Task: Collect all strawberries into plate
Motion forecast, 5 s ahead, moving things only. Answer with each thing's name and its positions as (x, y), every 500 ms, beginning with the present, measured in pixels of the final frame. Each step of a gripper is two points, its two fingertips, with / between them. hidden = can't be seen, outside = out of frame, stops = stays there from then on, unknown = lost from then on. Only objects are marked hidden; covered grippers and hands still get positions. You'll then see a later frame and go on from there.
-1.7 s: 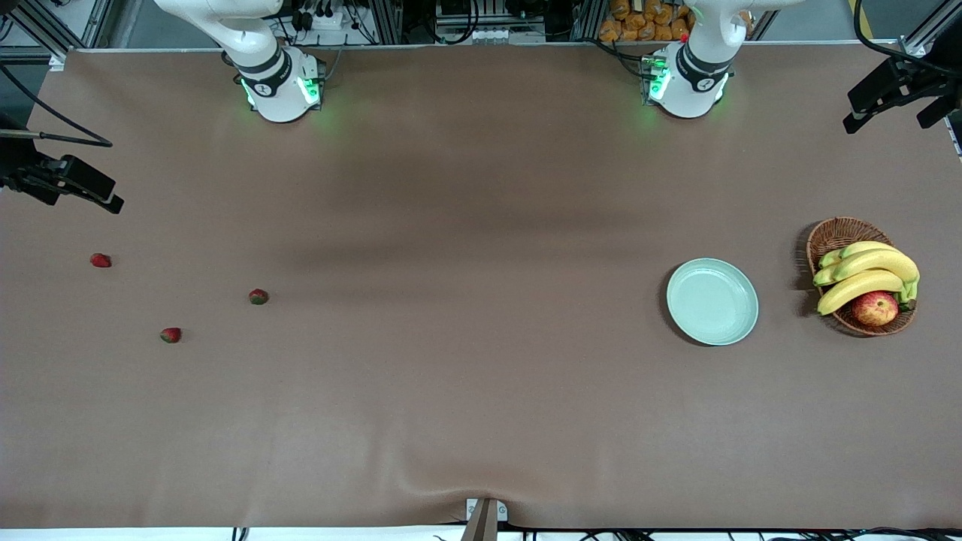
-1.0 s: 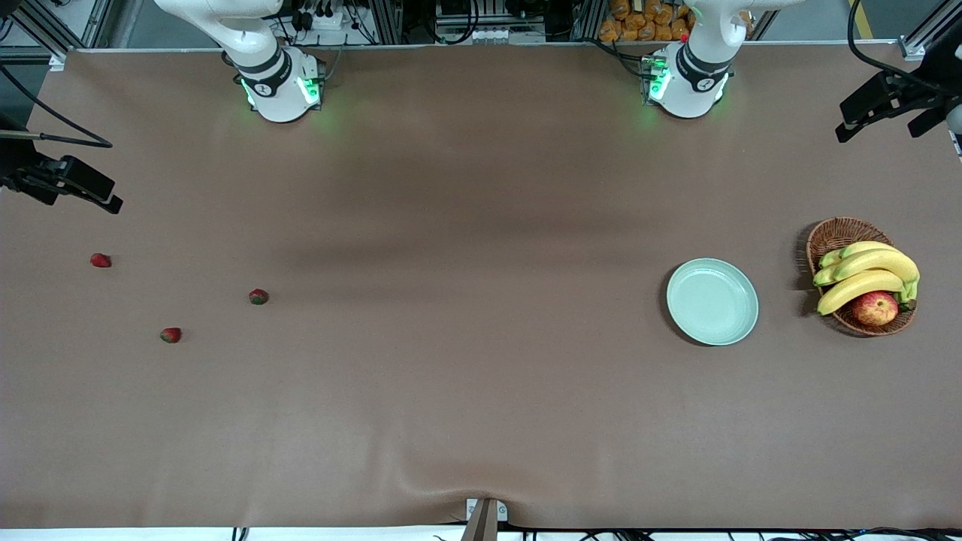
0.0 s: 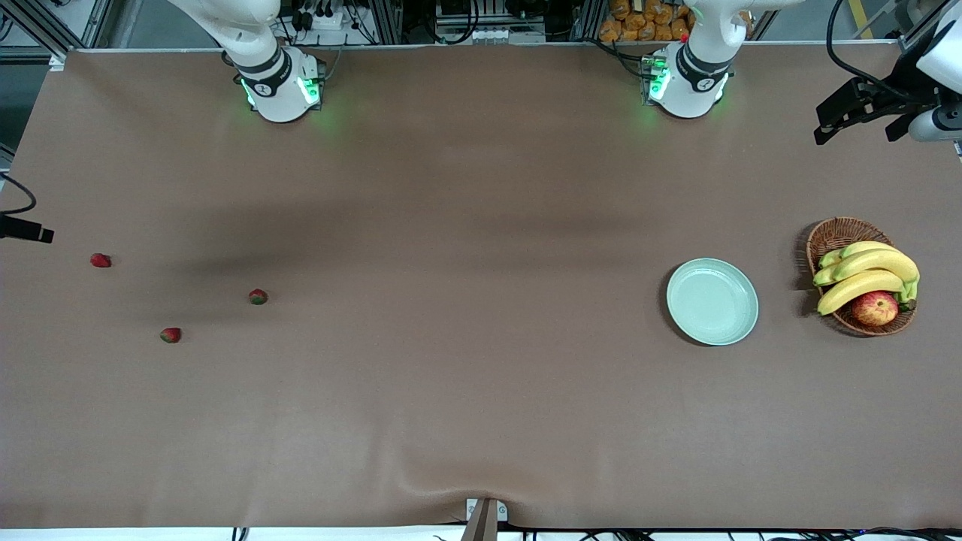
red strawberry: (101, 260) (101, 260) (101, 260) (101, 260) (101, 260) hidden hidden hidden hidden (277, 302) (377, 316)
robot's left gripper: (819, 141)/(884, 137) (817, 150)/(882, 146) (817, 163)/(881, 159) (820, 168)/(885, 164) (822, 168)/(887, 164) (804, 162)/(868, 159) (800, 162)/(865, 159) (805, 167)/(868, 163) (804, 173)/(865, 167) (774, 187)/(833, 182) (718, 197)/(774, 192)
robot's right gripper: outside/(51, 237) (13, 246)/(58, 249) (42, 261)/(83, 259) (65, 268)/(101, 263) (84, 265)/(109, 260) (91, 261)/(107, 258) (93, 261)/(105, 258) (84, 273)/(98, 271) (162, 292)/(176, 294) (267, 305)/(279, 312) (400, 314)/(410, 325)

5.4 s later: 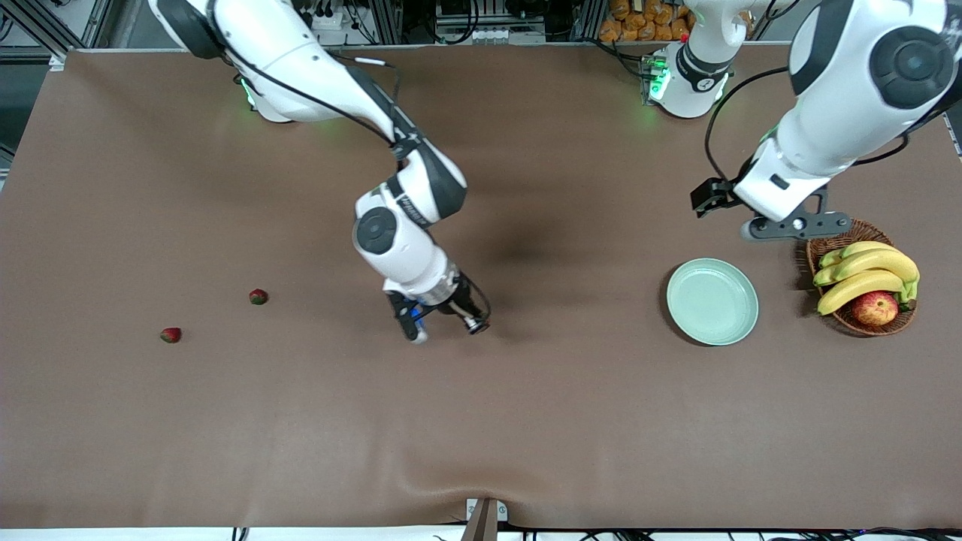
robot's left gripper: (699, 214)/(754, 210) (647, 231)/(698, 228) (600, 241)/(647, 235) (584, 256)/(628, 250) (544, 287)/(585, 278) (514, 304)/(553, 297) (517, 305)/(554, 300) (517, 307)/(548, 304) (524, 309)/(543, 307) (547, 322)/(560, 321) (616, 296)/(631, 294)
robot's right gripper: (479, 315)/(486, 326) (526, 292)/(532, 302) (543, 270)/(556, 289) (502, 295)/(520, 326) (427, 316)/(450, 348) (330, 319)/(362, 344) (240, 292)/(277, 309) (209, 277)/(247, 291) (231, 275)/(266, 287) (226, 288)/(256, 296) (233, 293)/(255, 299)

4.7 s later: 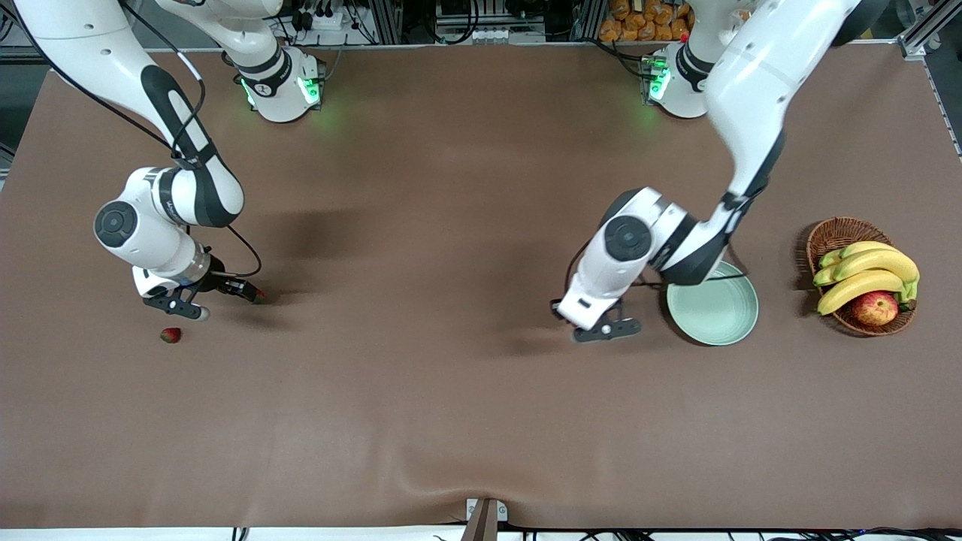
red strawberry: (258, 296) hidden hidden hidden (326, 325) (381, 322) (433, 320) hidden (552, 296) (545, 299) hidden
robot's left gripper: (568, 320)/(582, 317) (646, 284)/(661, 281) (685, 274)/(699, 271) (702, 287)/(716, 284) (695, 292)/(729, 287) (697, 298)/(739, 290) (684, 300)/(725, 290) (655, 297)/(695, 285) (612, 297)/(650, 283) (593, 301)/(630, 287) (531, 299)/(567, 286)
robot's right gripper: (226, 290)/(252, 297) (239, 296)/(259, 302) (247, 298)/(262, 302) (251, 305)/(263, 308) (280, 321)/(291, 326) (374, 326)/(383, 335) (462, 318)/(470, 328) (522, 303)/(529, 313) (527, 292)/(543, 313) (474, 311)/(497, 342) (362, 346)/(388, 377)

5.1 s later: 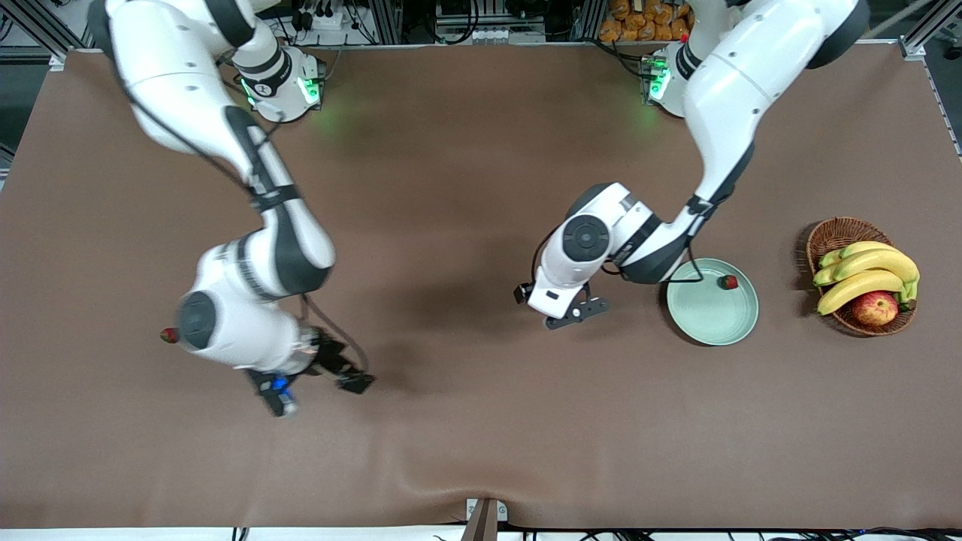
red strawberry: (171, 334) (171, 334) (171, 334) (171, 334) (171, 334) (171, 334) hidden hidden hidden hidden (333, 341)
robot's left gripper: (528, 299)/(564, 286) (539, 304)/(568, 294) (540, 305)/(563, 297) (546, 306)/(558, 302) (575, 315)/(588, 310) (651, 301)/(665, 297) (680, 294)/(694, 291) (697, 298)/(712, 296) (693, 303)/(727, 299) (665, 302)/(708, 295) (639, 297)/(679, 287)
robot's right gripper: (347, 349)/(373, 380) (228, 341)/(261, 361) (148, 315)/(190, 325) (132, 308)/(172, 311) (132, 327)/(170, 330) (148, 330)/(177, 332) (153, 333)/(179, 335) (160, 336)/(178, 336) (158, 346)/(171, 346) (204, 355)/(217, 358) (324, 340)/(335, 348)

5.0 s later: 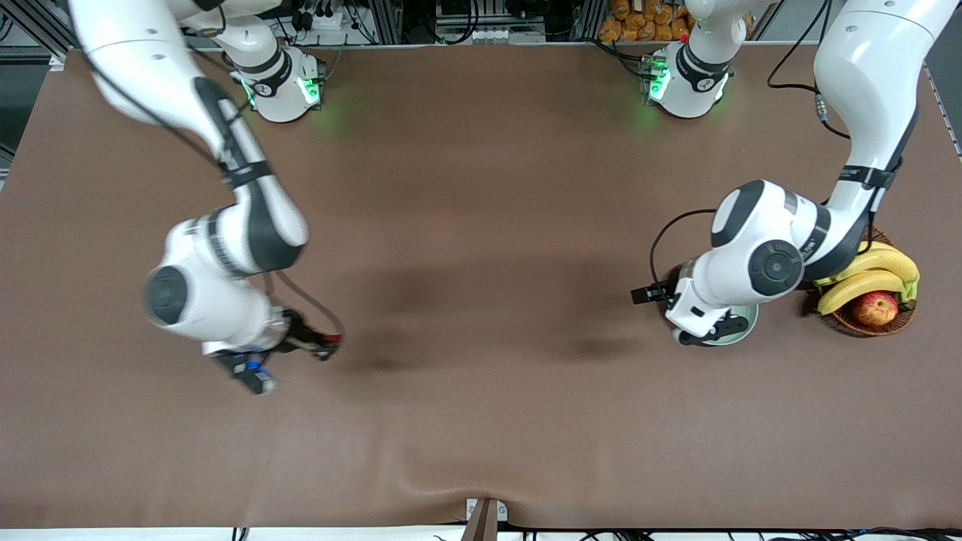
red strawberry: (331, 341) (430, 328) (518, 317) (541, 317) (558, 317) (558, 317) hidden hidden hidden hidden hidden
robot's left gripper: (640, 297)/(680, 287) (616, 291)/(656, 279) (612, 297)/(650, 284) (606, 295)/(644, 281) (589, 307)/(624, 293) (548, 316)/(588, 308) (549, 317)/(589, 318) (540, 320)/(575, 323) (544, 320)/(571, 322) (549, 319)/(568, 321) (566, 328)/(580, 329)
robot's right gripper: (321, 341)/(332, 349) (437, 328)/(445, 338) (518, 310)/(524, 319) (541, 286)/(556, 306) (489, 311)/(508, 342) (395, 319)/(418, 354) (274, 309)/(303, 338) (147, 285)/(190, 300) (106, 239)/(155, 251) (91, 211)/(143, 223) (72, 219)/(127, 231)

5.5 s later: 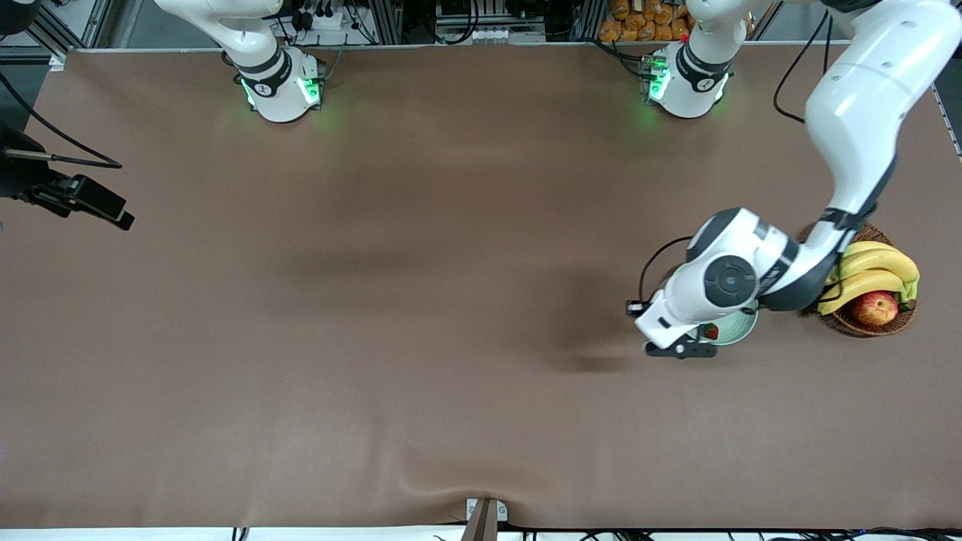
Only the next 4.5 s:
robot's left gripper: (638, 317)/(653, 317) (672, 288)/(687, 288) (686, 289)/(715, 287) (691, 308)/(739, 302) (727, 281)/(784, 270) (707, 241)/(771, 231) (705, 221)/(767, 209) (749, 206)/(808, 186) (785, 192)/(843, 167) (825, 177)/(887, 163)
robot's right gripper: (73, 213)/(129, 224) (80, 209)/(137, 219) (69, 209)/(127, 219) (64, 208)/(122, 219) (61, 207)/(118, 219) (52, 207)/(109, 220) stops

